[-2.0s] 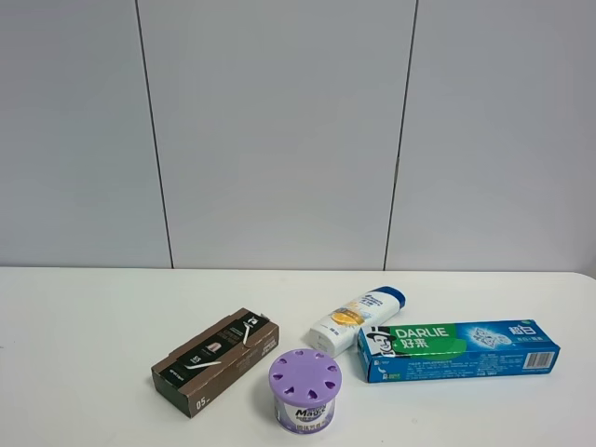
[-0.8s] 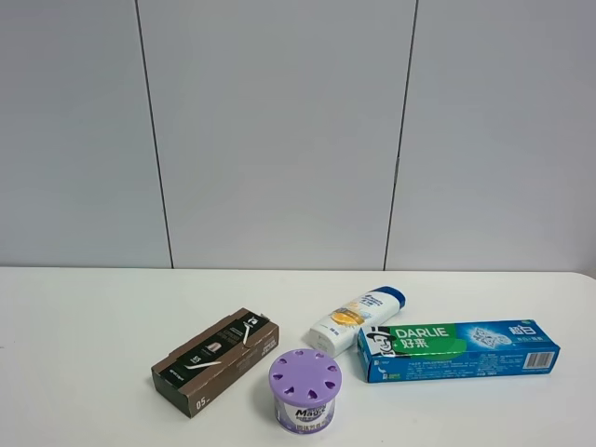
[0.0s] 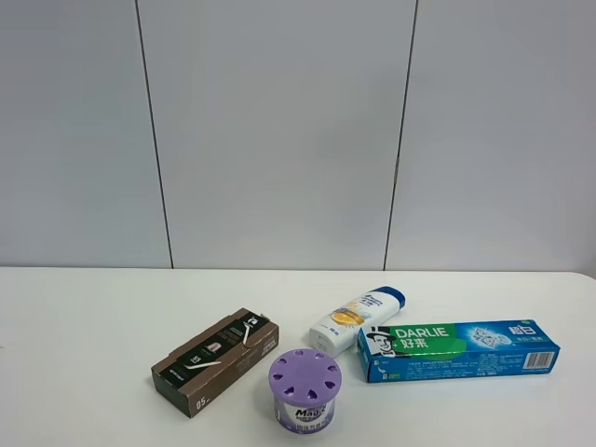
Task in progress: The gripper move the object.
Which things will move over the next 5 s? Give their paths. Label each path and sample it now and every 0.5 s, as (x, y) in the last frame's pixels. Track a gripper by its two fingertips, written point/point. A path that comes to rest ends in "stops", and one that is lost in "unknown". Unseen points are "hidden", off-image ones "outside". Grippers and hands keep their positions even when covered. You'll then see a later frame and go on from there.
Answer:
black robot gripper: outside outside (174, 191)/(242, 172) (176, 210)/(214, 190) (181, 255)/(192, 232) (207, 322)/(211, 290) (210, 358)/(209, 320) (232, 381)/(190, 330) (239, 379)/(190, 330) (242, 373)/(195, 323) (239, 378)/(194, 328)

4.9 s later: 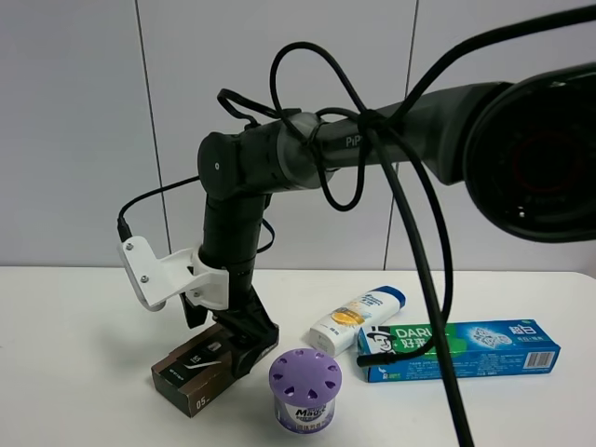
brown coffee capsule box: (215, 361) (215, 361) (215, 361) (220, 361) (202, 293) (276, 165) (376, 85) (458, 143) (474, 218) (460, 265) (449, 279)
black robot gripper: (239, 377)/(195, 327) (236, 384)/(193, 332) (230, 395)/(191, 343) (222, 397)/(195, 357) (185, 324)/(188, 296) (240, 176)/(280, 158) (334, 86)/(389, 74) (416, 144)/(470, 135) (436, 217)/(485, 211) (427, 260)/(472, 257) (418, 271)/(461, 270)

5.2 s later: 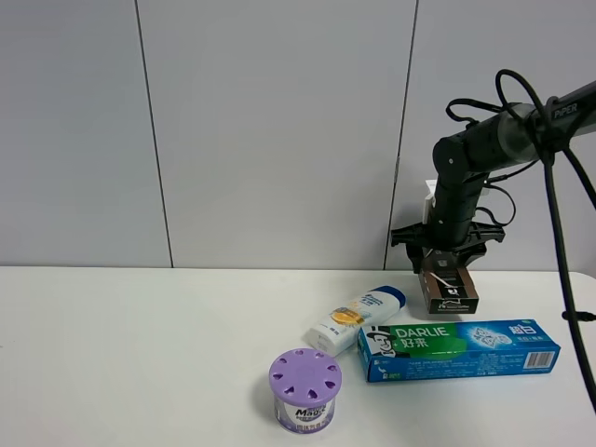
brown coffee capsule box: (446, 281) (448, 281) (448, 293) stops
black robot gripper: (416, 273)/(459, 271) (418, 270)/(461, 268) (420, 257)/(469, 253) (422, 239)/(473, 235) outside outside outside outside outside outside outside

